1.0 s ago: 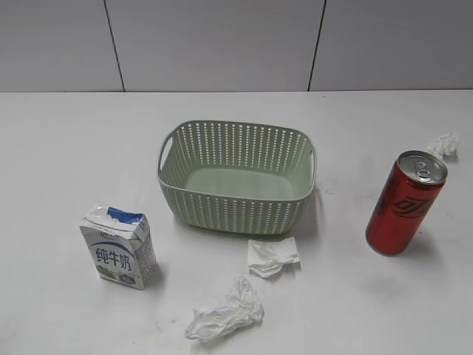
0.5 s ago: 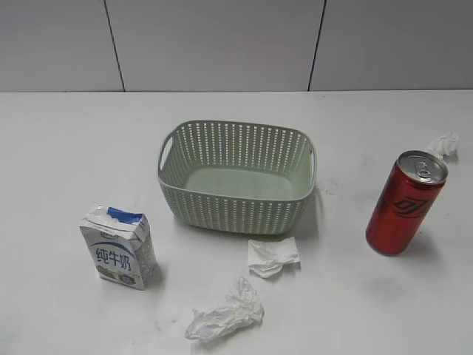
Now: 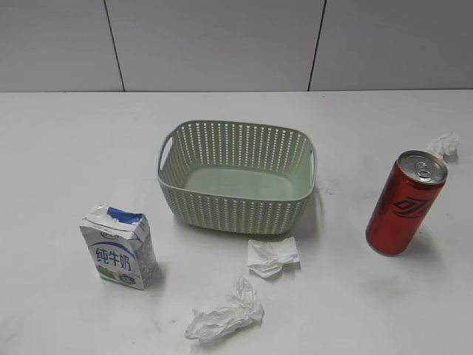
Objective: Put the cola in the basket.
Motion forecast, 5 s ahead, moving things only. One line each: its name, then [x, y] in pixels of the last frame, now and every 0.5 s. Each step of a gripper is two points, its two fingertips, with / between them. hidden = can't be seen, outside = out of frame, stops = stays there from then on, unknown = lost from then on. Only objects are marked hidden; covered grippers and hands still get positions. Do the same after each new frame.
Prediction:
red cola can: [406, 203] [406, 203] [406, 203] [406, 203] [406, 203] [406, 203] [407, 204] [415, 184] [396, 95] [275, 73] [231, 142]
robot's right gripper: outside outside outside [435, 162]/outside [405, 167]/[454, 161] [392, 191]/[438, 186] [391, 201]/[431, 196] [401, 190]/[441, 185] [393, 81]/[433, 68] [250, 64]/[285, 48] [215, 148]/[244, 130]

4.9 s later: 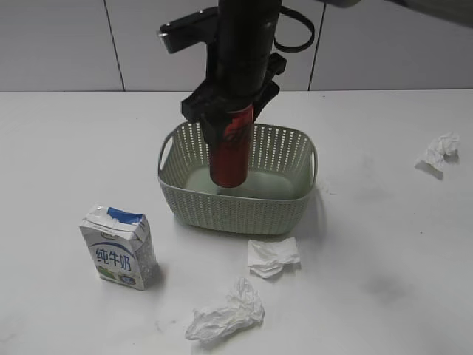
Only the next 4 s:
red cola can: [231, 141] [227, 147] [222, 153] stops
robot's right gripper: [214, 140]/[244, 122] [208, 160]/[236, 143] [201, 158]/[236, 137] [202, 61]/[244, 47] [312, 20]/[353, 16] [446, 11]/outside outside outside outside

